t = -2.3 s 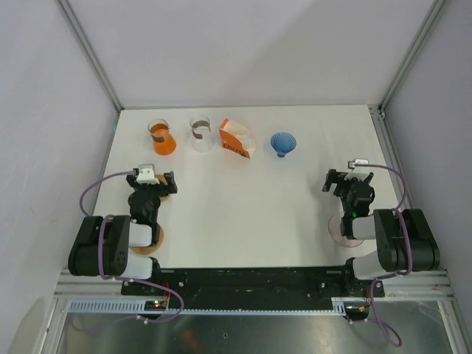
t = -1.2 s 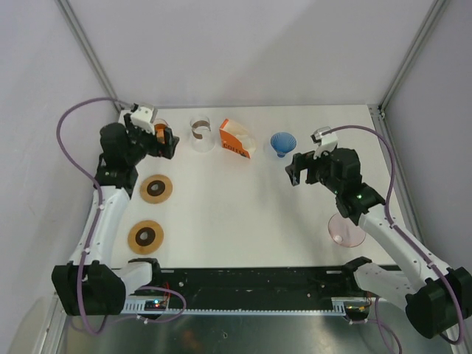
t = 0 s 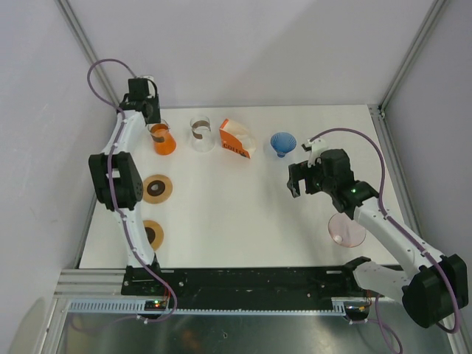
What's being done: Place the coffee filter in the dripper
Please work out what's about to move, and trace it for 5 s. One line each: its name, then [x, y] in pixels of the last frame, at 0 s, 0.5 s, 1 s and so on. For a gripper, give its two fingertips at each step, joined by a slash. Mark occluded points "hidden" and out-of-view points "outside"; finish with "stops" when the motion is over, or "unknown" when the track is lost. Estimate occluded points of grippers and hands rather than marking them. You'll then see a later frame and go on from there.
orange glass carafe: [162, 138] [163, 137] [164, 138] [171, 149] [195, 168] [209, 186] [203, 193] stops
robot's left gripper: [145, 120]/[155, 120] [145, 125]/[151, 124] [151, 127]/[151, 127] [157, 138]/[157, 138] [189, 155]/[189, 155] [193, 182]/[193, 182] [191, 183]/[191, 183] [184, 168]/[198, 166] [154, 160]/[170, 160] [138, 187]/[150, 189] [141, 185]/[149, 186]

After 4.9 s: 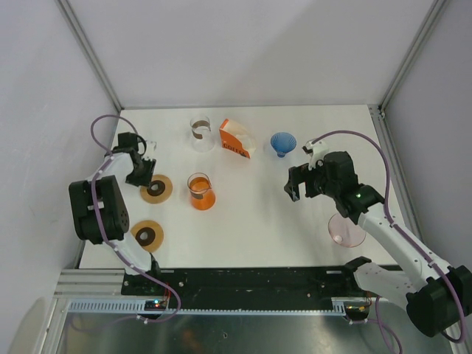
wooden ring holder: [156, 189] [156, 189] [156, 188] [159, 174] [179, 175] [198, 181] stops
robot's left gripper: [140, 185]/[149, 187] [145, 183]/[152, 184] [153, 186]/[153, 186] [151, 172]/[151, 172] [180, 160]/[180, 160] [196, 175]/[196, 175] [194, 176]/[194, 176] [196, 178]/[196, 178] [194, 174]/[198, 179] [188, 156]/[198, 165] [167, 151]/[179, 157]
robot's right gripper: [285, 188]/[307, 178] [284, 188]/[306, 179] [284, 189]/[306, 179] [282, 190]/[304, 180] [280, 191]/[301, 181] [280, 189]/[302, 179] [281, 190]/[304, 181] [282, 191]/[305, 181] [282, 191]/[305, 181] [291, 156]/[313, 156] [293, 146]/[309, 149]

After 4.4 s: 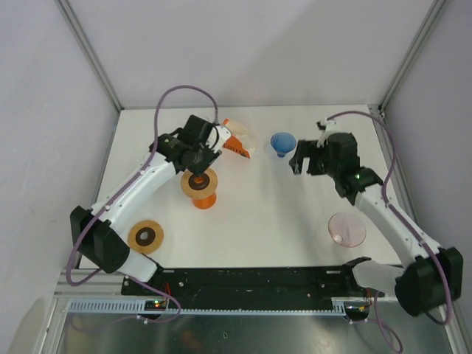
blue cone dripper: [283, 144] [284, 142] [284, 140] [277, 143] [233, 140] [197, 159] [196, 164] [196, 166] stops
robot's left gripper: [191, 159]/[200, 168] [167, 150]/[179, 156] [169, 155]/[181, 161] [167, 155]/[180, 162] [170, 150]/[185, 157] [180, 149]/[194, 156] [183, 158]/[188, 160] [185, 161]/[186, 162] stops
robot's right gripper: [290, 162]/[313, 160] [294, 146]/[310, 149] [292, 145]/[297, 145] [293, 144]/[293, 144] [244, 135]/[244, 135] [205, 157]/[205, 156] [204, 160]/[205, 160] [204, 162]/[205, 162] stops

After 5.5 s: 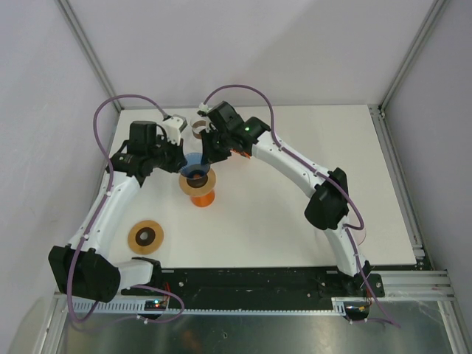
robot's left gripper: [185, 162]/[186, 163] [183, 167]/[187, 169] [179, 162]/[188, 165] [171, 152]/[186, 157] [153, 146]/[171, 150] [150, 151]/[169, 154] stops
robot's right gripper: [203, 164]/[204, 164] [199, 165]/[204, 163] [197, 162]/[205, 159] [203, 150]/[215, 145] [256, 128]/[264, 124] [251, 140]/[257, 135] [249, 137]/[253, 133] [249, 141]/[251, 138] [247, 144]/[249, 141] [246, 147]/[248, 145] [247, 146]/[247, 146]

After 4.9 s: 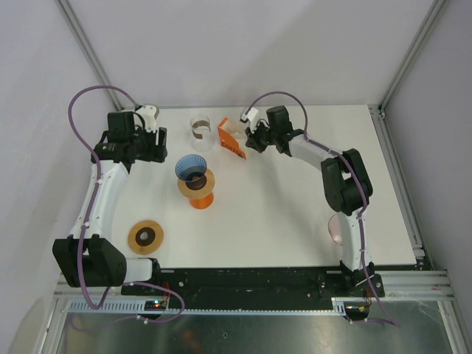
white paper coffee filter: [240, 136] [240, 137] [240, 137] [241, 138] [243, 139] [248, 138] [244, 145] [230, 185] [225, 201] [223, 206] [223, 206]
robot's left gripper: [147, 150]/[166, 153] [147, 150]/[166, 153] [147, 150]/[166, 153] [147, 150]/[166, 153] [147, 149]/[166, 153] [146, 149]/[166, 153] [149, 144]/[169, 152] [186, 146]/[198, 165] [206, 182]/[209, 204] [202, 193]/[202, 210] [204, 198]/[203, 211]
robot's right gripper: [246, 145]/[246, 145] [248, 150]/[248, 150] [246, 148]/[247, 146] [245, 146]/[245, 146] [247, 145]/[247, 145] [252, 141]/[252, 141] [251, 131]/[251, 131] [249, 180]/[249, 180] [245, 202]/[245, 202] stops

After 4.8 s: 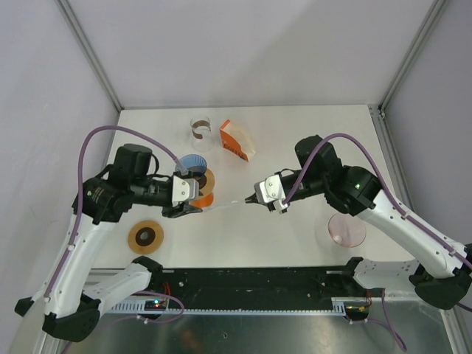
white paper coffee filter: [223, 206] [223, 205] [223, 201] [219, 183] [215, 165] [214, 168] [213, 169] [213, 171] [211, 171] [202, 159] [192, 160]
robot's left gripper: [203, 196]/[203, 210] [205, 201]/[205, 208] [209, 202]/[209, 205] [203, 188]/[203, 188] [199, 176]/[199, 176] [199, 177]/[199, 177] [199, 176]/[199, 176] [201, 176]/[201, 176] [198, 167]/[198, 167] [175, 137]/[189, 151] [137, 123]/[157, 131]
robot's right gripper: [245, 200]/[245, 200] [244, 200]/[244, 200] [242, 200]/[242, 200] [245, 201]/[242, 181] [222, 200]/[218, 179] [213, 190]/[210, 170] [219, 191]/[215, 175] [219, 186]/[218, 181] [219, 185]/[219, 185] [210, 172]/[210, 172] [189, 170]/[189, 170]

